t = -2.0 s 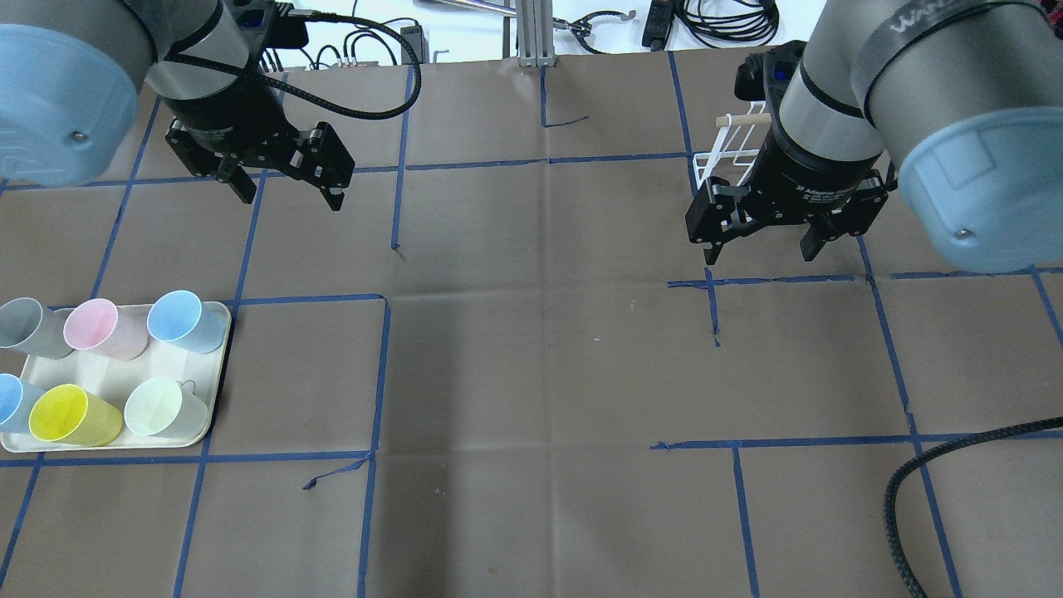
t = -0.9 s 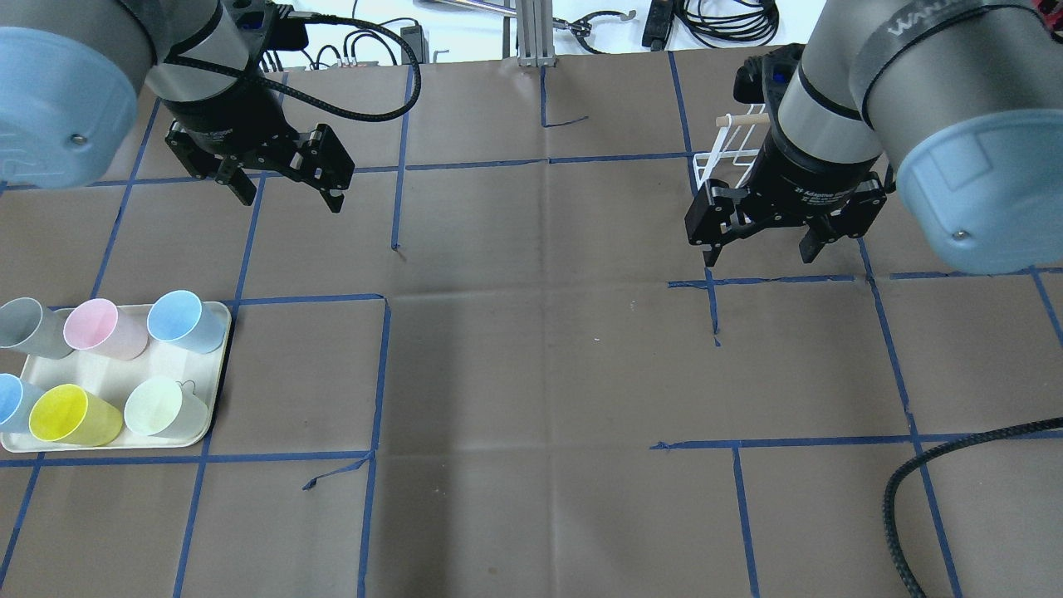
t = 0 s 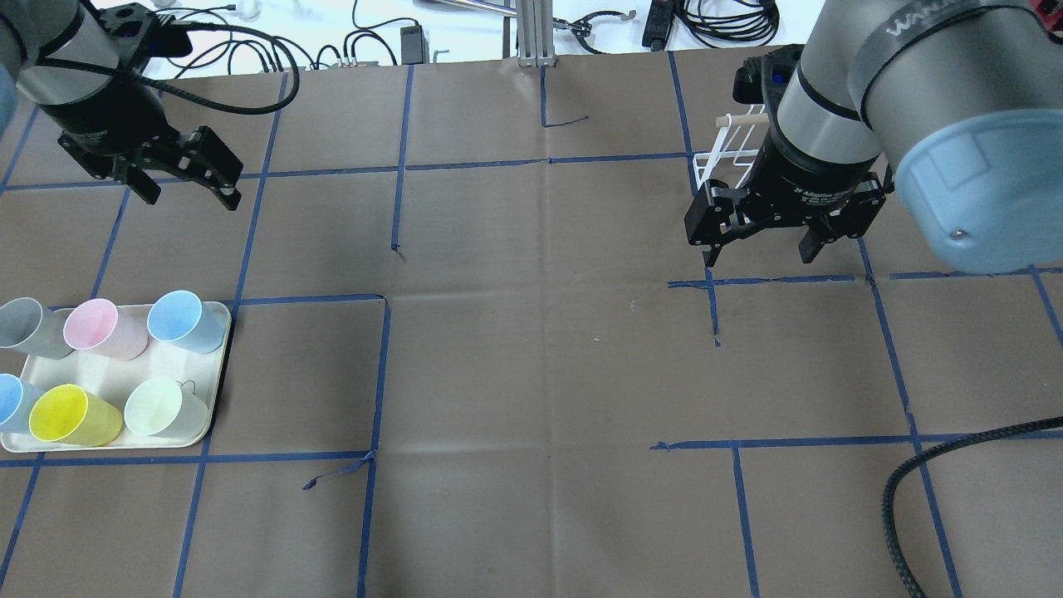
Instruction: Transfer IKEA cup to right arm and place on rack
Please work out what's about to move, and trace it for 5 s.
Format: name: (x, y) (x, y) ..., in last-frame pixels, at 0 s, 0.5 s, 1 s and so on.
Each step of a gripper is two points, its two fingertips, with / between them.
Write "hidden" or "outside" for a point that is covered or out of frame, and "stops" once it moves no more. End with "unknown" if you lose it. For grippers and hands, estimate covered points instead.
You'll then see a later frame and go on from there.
light blue cup: (186, 322) (186, 322) (186, 322) (186, 322) (186, 322) (186, 323) (186, 324) (177, 317) (154, 274) (125, 206) (138, 144)
robot's left gripper: (159, 199)/(234, 204) (105, 220)/(173, 226) (135, 258)/(198, 262) (172, 294)/(231, 296) (180, 310)/(238, 312) (167, 321)/(225, 320) (175, 323)/(224, 322) (201, 322)/(206, 322) (159, 272)/(161, 272) (87, 202)/(90, 202) (156, 136)/(158, 136)
robot's right gripper: (710, 260)/(798, 258) (710, 261)/(798, 258) (709, 261)/(797, 258) (708, 261)/(796, 258) (708, 260)/(796, 258) (708, 261)/(796, 258) (708, 261)/(796, 258) (708, 261)/(796, 258) (708, 261)/(796, 259) (708, 245)/(796, 244) (673, 194)/(753, 199)

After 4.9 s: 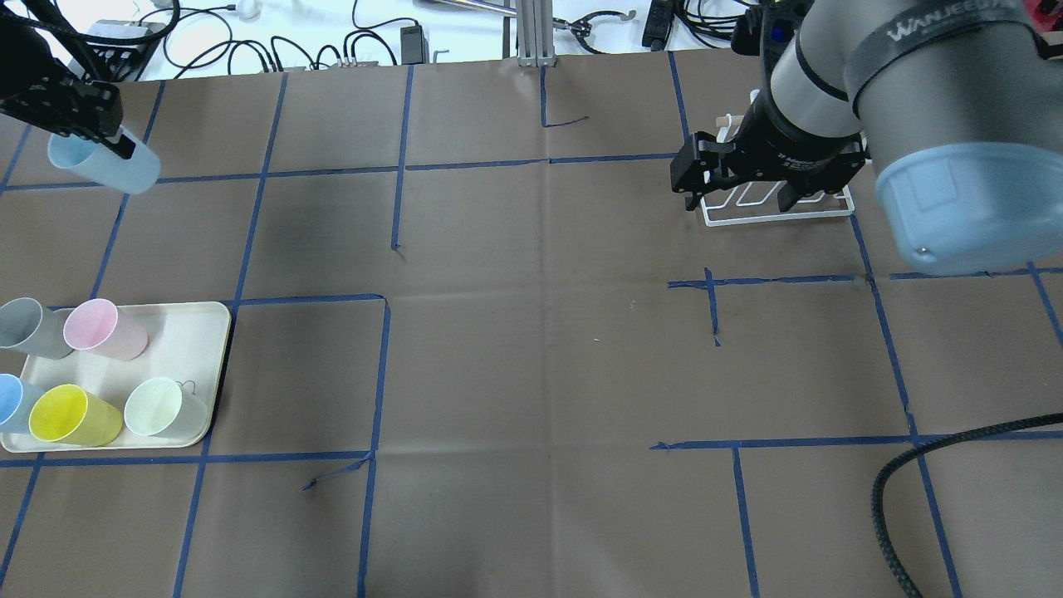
light blue cup: (105, 158) (221, 109) (336, 90) (422, 113) (459, 123) (477, 124) (487, 126) stops
robot's left gripper: (127, 154)/(129, 154) (235, 105)/(236, 105) (355, 97)/(356, 97) (447, 139)/(448, 140) (470, 140)/(471, 141) (495, 141)/(496, 142) stops
robot's right gripper: (691, 205)/(776, 207) (623, 179)/(694, 197) (571, 150)/(625, 192) (554, 114)/(587, 175) (558, 97)/(567, 168) (556, 101)/(564, 172) (562, 97)/(569, 166) (531, 93)/(538, 163) (520, 91)/(526, 160) (498, 96)/(506, 164) (492, 95)/(500, 164)

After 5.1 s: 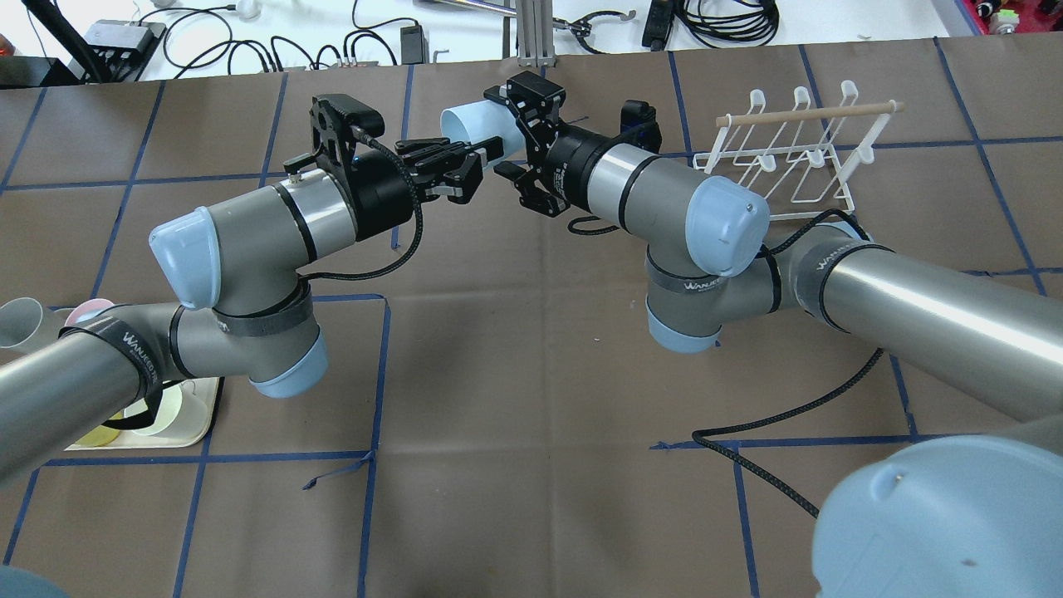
light blue cup: (487, 128) (487, 128) (485, 128) (483, 128) (482, 128) (508, 109) (535, 89) (579, 70) (646, 51) (709, 34) (737, 36)
robot's left gripper: (500, 143)/(501, 144) (501, 143)/(502, 143) (501, 142)/(502, 143) (501, 141)/(502, 141) (499, 140)/(504, 142) (476, 133)/(514, 149) (439, 137)/(485, 155) (351, 133)/(399, 142) (310, 119)/(362, 110) (305, 152)/(372, 135) (258, 216)/(339, 204)
robot's right gripper: (491, 95)/(499, 164) (491, 95)/(498, 162) (490, 90)/(496, 154) (489, 92)/(494, 149) (486, 96)/(491, 148) (488, 95)/(493, 147) (518, 61)/(520, 114) (584, 28)/(600, 71) (641, 23)/(680, 39) (685, 5)/(733, 1) (722, 14)/(769, 8)

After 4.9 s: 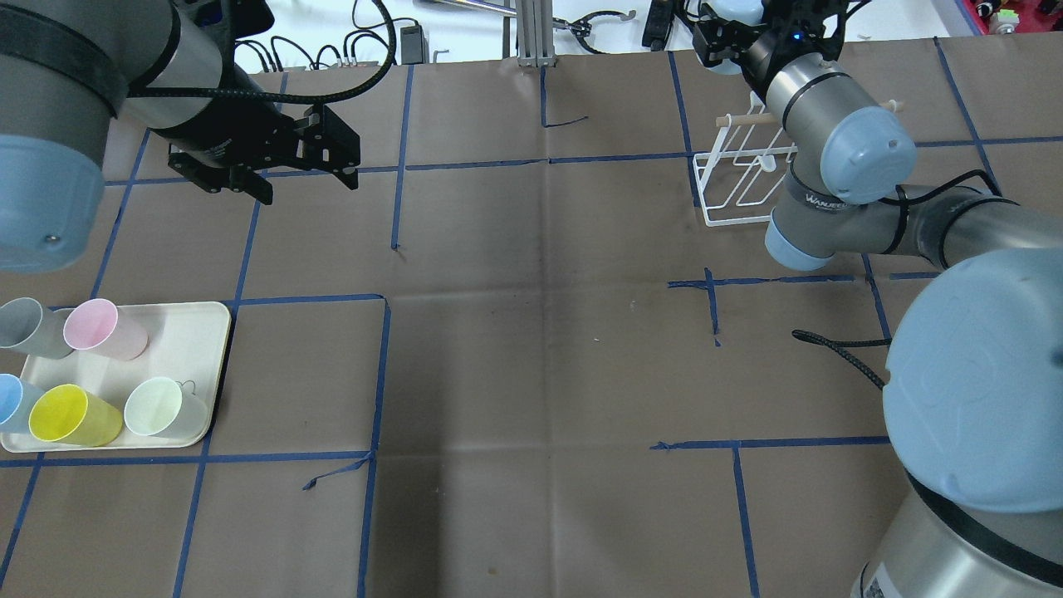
light blue cup: (731, 32) (753, 46) (755, 60) (754, 73) (756, 78) (751, 113) (752, 118) (752, 118) (752, 118) hidden hidden
robot's left gripper: (273, 199)/(351, 185) (232, 231)/(316, 225) (220, 238)/(305, 237) (185, 275)/(265, 277) (133, 327)/(205, 329) (97, 357)/(166, 359) (102, 373)/(170, 374) (138, 397)/(202, 396) (163, 408)/(223, 407) (167, 409)/(222, 408) (190, 409)/(200, 409)
robot's right gripper: (708, 11)/(756, 5) (735, 28)/(780, 24) (734, 44)/(777, 40) (734, 57)/(776, 54) (736, 61)/(779, 58) (730, 67)/(786, 64) (731, 57)/(788, 54) (707, 25)/(764, 24) (636, 10)/(685, 19) (598, 4)/(633, 44) (557, 11)/(576, 74)

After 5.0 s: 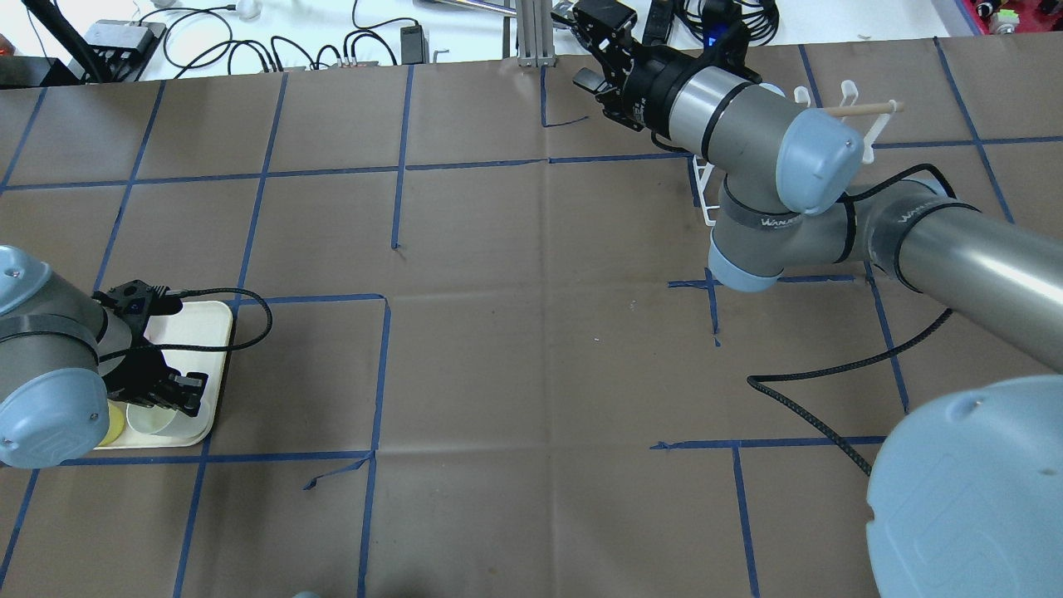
pale greenish-white cup: (164, 409) (115, 365) (114, 290) (122, 209) (189, 134) (272, 96) (335, 92) (379, 95) (424, 99) (439, 101) (441, 102)
robot's left gripper: (190, 409)/(200, 409) (149, 370)/(152, 370) (76, 289)/(79, 289) (128, 210)/(130, 210) (202, 132)/(204, 133) (284, 105)/(286, 105) (384, 116)/(386, 117) (446, 122)/(448, 123) stops
robot's right gripper: (557, 11)/(576, 74) (527, 28)/(543, 93) (507, 42)/(525, 107) (512, 54)/(528, 119) (539, 51)/(546, 118) (542, 60)/(547, 128) (543, 64)/(548, 131) (544, 63)/(549, 130) (554, 62)/(558, 128) (558, 63)/(562, 129) (543, 70)/(548, 135)

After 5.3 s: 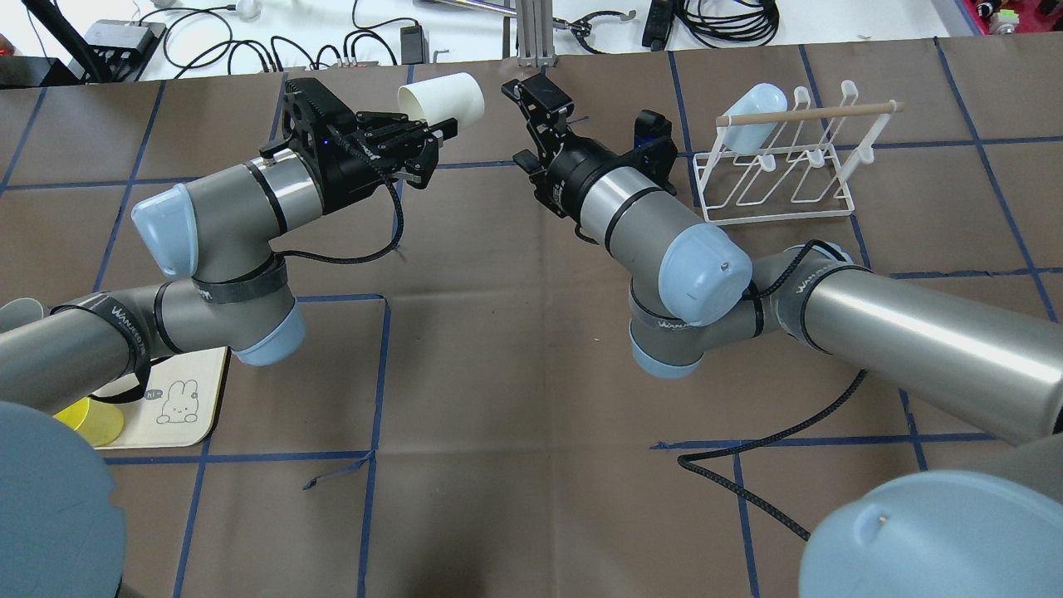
pale greenish-white cup: (442, 103) (443, 104) (463, 110) stops
robot's left gripper: (454, 123)/(456, 124) (456, 124)/(458, 126) (477, 130)/(478, 132) (479, 129)/(481, 131) (480, 129)/(481, 130) (479, 129)/(481, 130) (480, 129)/(481, 130) (480, 129)/(481, 130) (479, 129)/(481, 130) (479, 128)/(481, 129) (461, 114)/(478, 128)
robot's right gripper: (511, 88)/(520, 152) (486, 103)/(497, 165) (480, 78)/(486, 143) (484, 75)/(488, 139) (485, 69)/(489, 134) (481, 65)/(485, 129) (476, 64)/(480, 129) (470, 64)/(474, 129) (463, 72)/(468, 131) (459, 78)/(463, 125) (462, 75)/(466, 122)

